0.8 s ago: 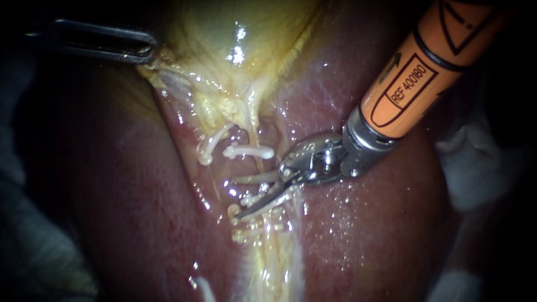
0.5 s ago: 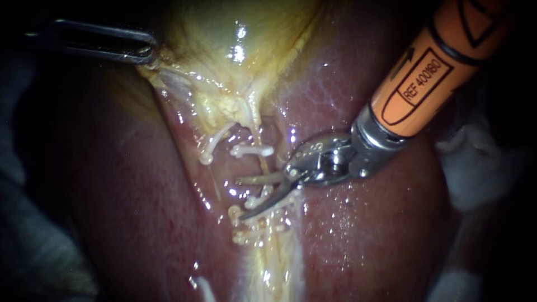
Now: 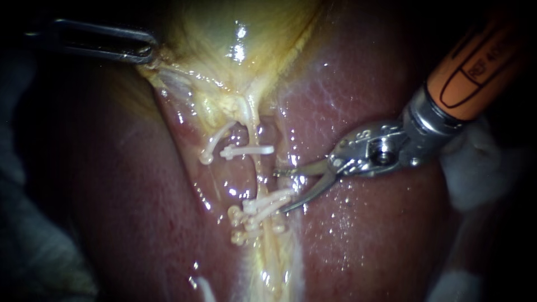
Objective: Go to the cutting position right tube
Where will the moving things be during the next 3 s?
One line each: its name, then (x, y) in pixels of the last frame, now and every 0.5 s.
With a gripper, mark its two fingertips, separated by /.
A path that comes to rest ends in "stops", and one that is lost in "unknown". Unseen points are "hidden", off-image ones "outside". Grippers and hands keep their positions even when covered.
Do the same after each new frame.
thin pale tube with white clips: (259, 168) (258, 168) (258, 168) (256, 169) (253, 169) (250, 170) (248, 172)
right gripper: (274, 172)/(280, 211) (283, 165)/(289, 205) (273, 169)/(278, 206) (250, 172)/(257, 210) (228, 175)/(236, 213) (206, 179)/(216, 216) (196, 183)/(214, 221)

